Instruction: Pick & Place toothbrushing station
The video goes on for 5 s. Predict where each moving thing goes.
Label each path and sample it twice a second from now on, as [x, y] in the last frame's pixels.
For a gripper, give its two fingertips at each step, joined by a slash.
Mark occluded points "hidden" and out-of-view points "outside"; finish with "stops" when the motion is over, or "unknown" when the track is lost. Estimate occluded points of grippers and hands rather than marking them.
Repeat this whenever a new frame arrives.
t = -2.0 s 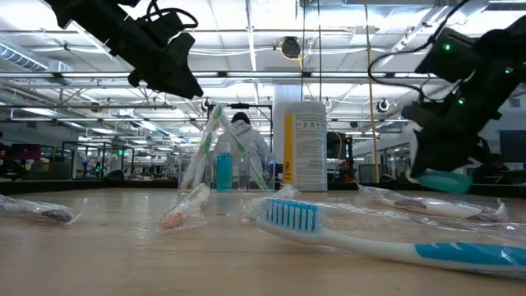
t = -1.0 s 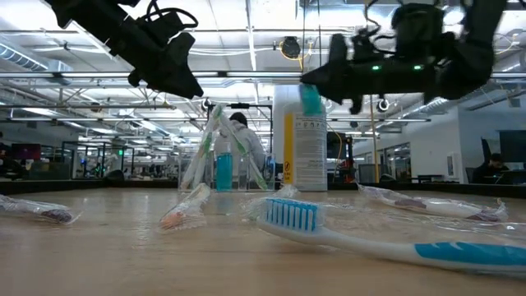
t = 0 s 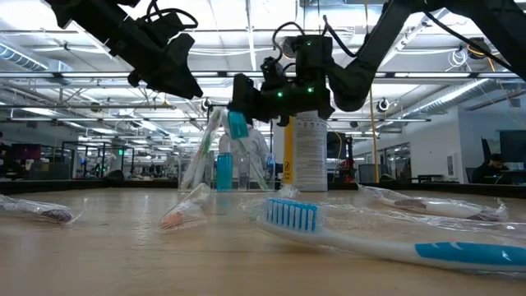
small teal mouthwash bottle: [236, 120] [234, 129] [237, 137] [240, 152] [241, 168] stops
small teal mouthwash bottle: [224, 168] [228, 168] [234, 168] stops
clear acrylic organizer: [226, 171] [229, 171] [235, 171] stops
robot's right gripper: [231, 107]/[237, 110] [225, 111]/[231, 113] [227, 120]/[234, 122] [227, 128]/[236, 130] [236, 130]/[246, 130] [336, 154]/[346, 157] [364, 185]/[371, 196] [357, 183]/[360, 189] [349, 180]/[350, 182] [332, 162]/[332, 162] [363, 166]/[366, 176]

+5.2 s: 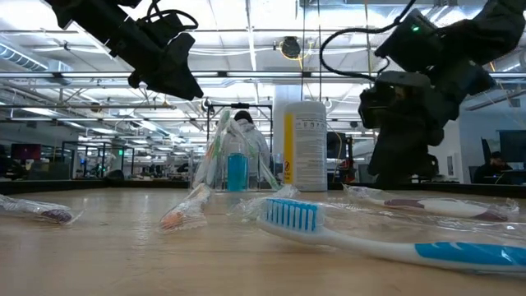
wrapped purple toothbrush: [434, 206] [434, 206] [433, 205] [403, 179] [278, 87] [266, 109] [267, 150] stops
robot's left gripper: [195, 97]/[203, 94] [195, 97]/[203, 94] [195, 97]/[203, 94] [195, 97]/[203, 94] [195, 97]/[203, 94] [194, 97]/[203, 95] [194, 98]/[203, 96] [173, 129]/[179, 125] [62, 134]/[75, 124] outside/[8, 148] outside
robot's right gripper: [370, 170]/[376, 184] [375, 180]/[382, 194] [371, 197]/[375, 208] [352, 183]/[352, 183] [275, 44]/[275, 44] [264, 85]/[264, 85] [264, 130]/[264, 130] [262, 130]/[265, 129] [283, 101]/[287, 101] [294, 92]/[297, 94] [292, 88]/[294, 90]

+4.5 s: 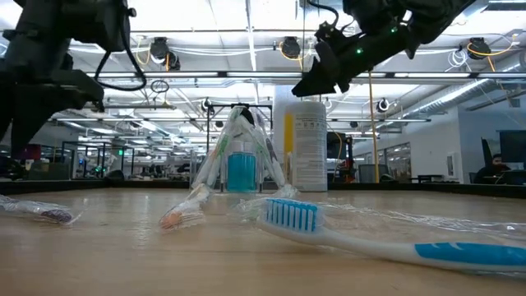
wrapped blue toothbrush: hidden hidden hidden [7, 191] [25, 169] [83, 126] [184, 98] [205, 139] [207, 150] stops
wrapped purple toothbrush: [31, 209] [31, 209] [31, 209] [31, 209] [37, 208] [47, 206] stops
robot's left gripper: outside/[8, 148] outside outside outside outside/[3, 192] [140, 86]/[141, 85] [211, 59]/[211, 59] [220, 120]/[222, 120] [220, 131]/[228, 130] [214, 135]/[217, 134] [209, 141]/[210, 141]
robot's right gripper: [294, 92]/[297, 94] [292, 88]/[294, 90] [290, 84]/[292, 86] [289, 81]/[291, 83] [289, 82]/[291, 83] [290, 84]/[292, 85] [290, 84]/[292, 85] [292, 88]/[294, 89] [292, 89]/[294, 90] [295, 94]/[297, 96] [295, 94]/[297, 95]

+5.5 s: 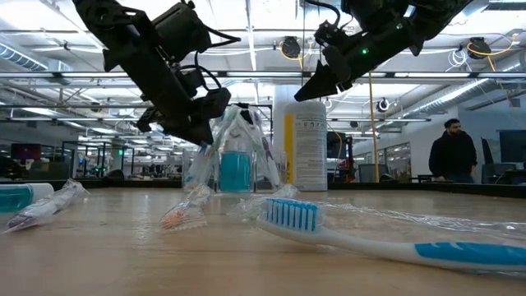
robot's left gripper: [205, 143]/[214, 142] [192, 112]/[202, 109] [193, 114]/[203, 112] [194, 112]/[203, 110] [184, 115]/[194, 114] stops
robot's right gripper: [297, 97]/[298, 98] [302, 107]/[305, 110] [357, 116]/[362, 128] outside outside outside outside outside outside [429, 173]/[429, 173] [347, 95]/[347, 95]

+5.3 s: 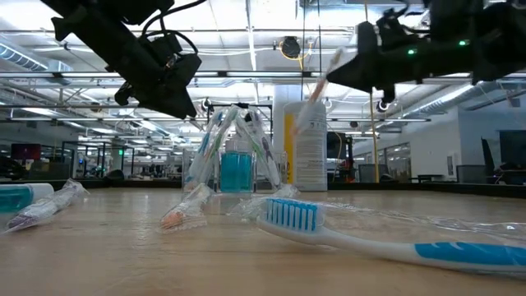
wrapped orange toothbrush: [316, 95] [285, 104] [280, 128] [275, 141] [266, 144] stops
wrapped purple toothbrush: [47, 206] [47, 206] [47, 206] [47, 206] [47, 206] [47, 206] [47, 206] [47, 206] [47, 206] [42, 209] [87, 197]
robot's left gripper: [187, 116]/[197, 114] [187, 117]/[196, 115] [187, 117]/[196, 115] [187, 116]/[197, 114] [189, 117]/[198, 115] [190, 128]/[195, 118] [115, 165]/[122, 159] [57, 172]/[90, 159] [51, 189]/[85, 182] [57, 205]/[77, 201] [146, 188]/[152, 185]
robot's right gripper: [328, 79]/[328, 79] [286, 91]/[286, 91] [290, 115]/[290, 115] [277, 135]/[277, 135] [273, 125]/[277, 123] [280, 119]/[285, 114] [290, 118]/[293, 112] stops

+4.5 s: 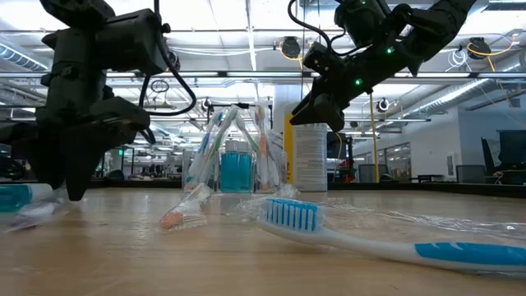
wrapped purple toothbrush: [42, 209] [87, 197] [133, 166] [179, 124] [205, 110] [201, 137] [199, 138] [207, 140] stops
robot's left gripper: [57, 205]/[77, 201] [146, 188]/[152, 185] [187, 166]/[189, 164] [214, 61]/[216, 60] [216, 86]/[218, 86] [212, 108]/[218, 107] [204, 113]/[209, 112] [204, 107]/[215, 107] [196, 80]/[208, 78] [184, 86]/[195, 85] [189, 90]/[199, 86]
robot's right gripper: [292, 121]/[294, 114] [292, 121]/[294, 114] [292, 121]/[294, 114] [293, 122]/[295, 115] [293, 122]/[295, 116] [287, 112]/[292, 109] [279, 109]/[284, 111] [278, 78]/[278, 90] outside [301, 39]/[300, 85] [399, 164]/[373, 187]

